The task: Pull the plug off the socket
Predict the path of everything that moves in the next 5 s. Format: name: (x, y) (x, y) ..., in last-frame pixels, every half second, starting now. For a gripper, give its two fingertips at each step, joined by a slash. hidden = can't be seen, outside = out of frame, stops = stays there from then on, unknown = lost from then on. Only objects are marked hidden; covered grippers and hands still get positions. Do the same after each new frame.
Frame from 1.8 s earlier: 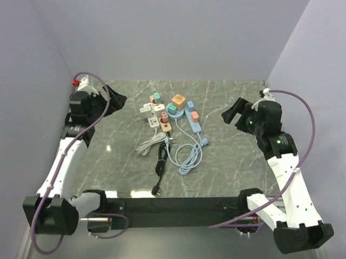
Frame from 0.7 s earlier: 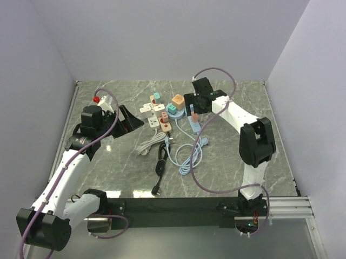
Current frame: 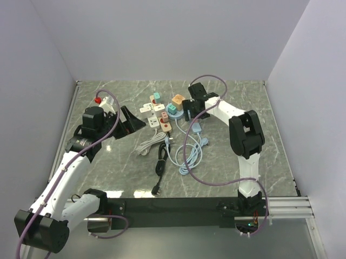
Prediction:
long light blue power strip: (193, 119) (194, 120) (194, 122) (191, 130) (190, 135) (188, 136) (184, 138) (180, 140) (182, 142) (185, 142) (178, 149)
salmon pink plug: (195, 117) hidden hidden hidden hidden hidden hidden (187, 140) (189, 142) (193, 141) (208, 136)
light blue plug: (190, 106) (192, 105) (196, 106) (193, 114) (191, 117) (189, 118) (187, 120) (184, 124) (186, 125) (190, 125) (184, 133)
robot's left gripper: (132, 129)/(145, 123) (135, 131)/(149, 125) (150, 138)/(164, 133) (171, 131)/(186, 127) (175, 132)/(190, 130) (177, 131)/(189, 128) (184, 129)/(189, 127) (178, 134)/(183, 133) (182, 136)/(187, 134) (182, 136)/(187, 134) (172, 147)/(177, 145)
robot's right gripper: (188, 121)/(201, 118) (192, 127)/(199, 127) (193, 130)/(201, 130) (188, 140)/(194, 142) (187, 142)/(193, 143) (184, 144)/(190, 145) (181, 141)/(189, 143) (186, 133)/(197, 137) (185, 139)/(192, 140) (187, 142)/(190, 142) (201, 134)/(205, 135)

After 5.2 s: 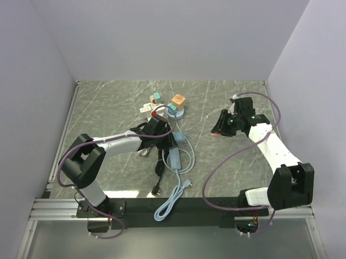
long light blue power strip: (174, 154) (165, 136) (121, 123) (108, 141) (125, 145) (145, 156) (150, 156) (149, 156) (135, 154) (107, 137) (96, 133)
salmon pink plug: (216, 133) (246, 135) (249, 145) (251, 151) (251, 152) (251, 152) hidden hidden (251, 152) stops
light blue plug: (179, 138) (163, 116) (116, 103) (104, 123) (126, 127) (152, 140) (158, 140) (163, 140) (186, 142) (237, 140) (250, 143)
robot's left gripper: (173, 146)/(177, 145) (165, 128)/(169, 127) (112, 115)/(117, 112) (100, 139)/(105, 135) (123, 139)/(127, 137) (145, 149)/(149, 149) (151, 148)/(155, 147) (150, 148)/(154, 148) (134, 149)/(138, 147) (102, 131)/(107, 128) (92, 130)/(96, 128)
robot's right gripper: (213, 131)/(217, 133) (247, 132)/(250, 136) (248, 145)/(251, 150) (247, 134)/(256, 148) (195, 128)/(208, 133) (159, 134)/(171, 132) (152, 137)/(160, 136) (154, 138)/(158, 138) (181, 141)/(185, 141) (236, 137)/(240, 140) (252, 142)/(256, 145)

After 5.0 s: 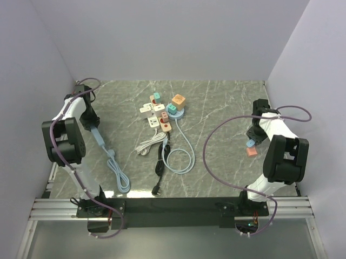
long light blue power strip: (95, 133) (92, 136) (87, 141) (86, 141) stops
light blue plug: (251, 143) (252, 143) hidden (266, 144) hidden (266, 144) hidden hidden (266, 144) stops
round light blue socket: (175, 112) (175, 112) (175, 112) (175, 112) (175, 112) (175, 112) (178, 119) (182, 127) (184, 131) (185, 131) (196, 137)
orange cube adapter: (178, 101) (178, 101) (178, 101) (178, 101) (178, 101) (178, 101) (181, 108) (185, 116) (187, 120) (188, 121) (200, 126)
teal plug: (172, 110) (172, 110) (172, 110) (172, 110) (172, 110) (172, 110) (176, 117) (180, 125) (182, 129) (183, 130) (194, 135)
robot's left gripper: (91, 130)/(96, 128) (86, 136)/(97, 131) (85, 122)/(102, 113) (116, 137)/(116, 137) (116, 151)/(116, 151) (109, 150)/(109, 150) (121, 124)/(122, 123) (153, 134)/(154, 134) (169, 120)/(169, 120) (174, 126)/(174, 126) (187, 133)/(187, 133)
robot's right gripper: (253, 142)/(257, 145) (255, 142)/(258, 145) (252, 140)/(260, 148) (229, 115)/(237, 120) (184, 126)/(193, 126) (178, 137)/(185, 136) (188, 149)/(188, 149) (196, 168)/(200, 168) (199, 161)/(214, 163) (205, 146)/(214, 149) (209, 145)/(217, 148)

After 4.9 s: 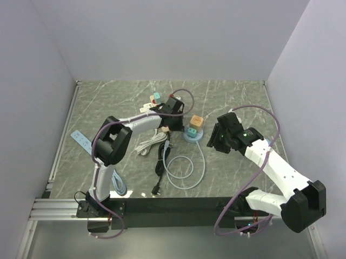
round light blue socket: (193, 134) (204, 145) (205, 146) (205, 146) (201, 143) (189, 147) (190, 147) (188, 148) (193, 145) (195, 144) (196, 144)
orange cube adapter: (197, 123) (208, 134) (209, 136) (208, 137) (203, 135) (190, 138) (190, 138) (189, 138) (193, 136) (195, 134) (196, 134)
teal plug: (191, 132) (203, 144) (204, 145) (203, 145) (200, 143) (190, 147) (191, 147) (189, 147) (193, 145) (196, 145) (197, 144)
robot's left gripper: (184, 131)/(184, 131) (193, 147)/(193, 147) (198, 136)/(198, 136) (197, 144)/(197, 144) (190, 145)/(190, 145) (180, 149)/(180, 149) (182, 149)/(182, 149) (184, 145)/(184, 145) (188, 144)/(188, 144) (190, 143)/(190, 143) (191, 142)/(191, 142)
robot's right gripper: (208, 145)/(216, 148) (212, 141)/(220, 145) (208, 130)/(222, 138) (204, 134)/(216, 141) (197, 133)/(209, 137) (183, 138)/(194, 138) (183, 138)/(194, 138) (182, 138)/(193, 138) (186, 137)/(198, 137) (188, 135)/(200, 135) (190, 134)/(201, 135)

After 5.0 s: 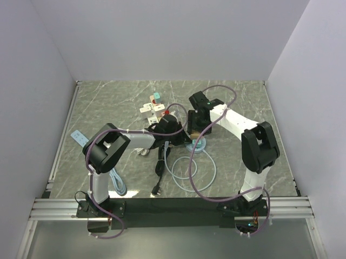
round light blue socket: (196, 144) (196, 144) (196, 144) (197, 144) (192, 135) (189, 140) (189, 148) (188, 150) (187, 150) (189, 149) (191, 148)
orange cube adapter: (196, 134) (198, 134) (198, 134) (198, 134) (194, 126) (193, 132) (194, 137) (194, 140) (194, 140) (196, 139) (199, 137)
teal plug: (197, 144) (198, 143) (198, 143) (198, 144) (193, 137) (191, 142) (193, 148) (192, 151) (192, 152) (194, 151) (196, 149)
robot's left gripper: (191, 142)/(191, 142) (191, 142)/(191, 142) (192, 142)/(192, 142) (192, 142)/(192, 142) (191, 148)/(191, 148) (184, 151)/(184, 151) (172, 146)/(183, 145) (173, 147)/(185, 147) (180, 147)/(184, 147) (181, 146)/(186, 146) (184, 144)/(189, 144)
robot's right gripper: (190, 134)/(201, 135) (189, 134)/(205, 136) (191, 135)/(202, 135) (191, 135)/(202, 135) (187, 128)/(199, 128) (186, 134)/(197, 134) (187, 140)/(197, 140) (187, 142)/(196, 144) (187, 142)/(196, 144) (189, 141)/(198, 143) (193, 139)/(203, 141)

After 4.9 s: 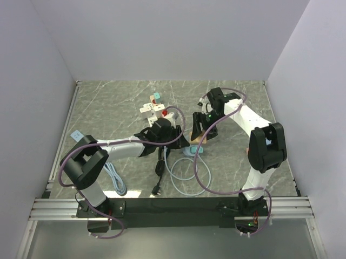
orange cube adapter: (199, 138) (201, 135) (225, 126) (246, 126) (250, 129) (252, 131) (248, 135) (248, 135) hidden (248, 135) hidden
robot's right gripper: (192, 140)/(202, 141) (192, 139)/(202, 140) (219, 123)/(230, 128) (243, 124)/(252, 131) (253, 128)/(261, 135) (251, 129)/(259, 137) (250, 121)/(262, 132) (205, 127)/(220, 132) (187, 146)/(200, 146) (185, 152)/(195, 152) (187, 153)/(194, 153)

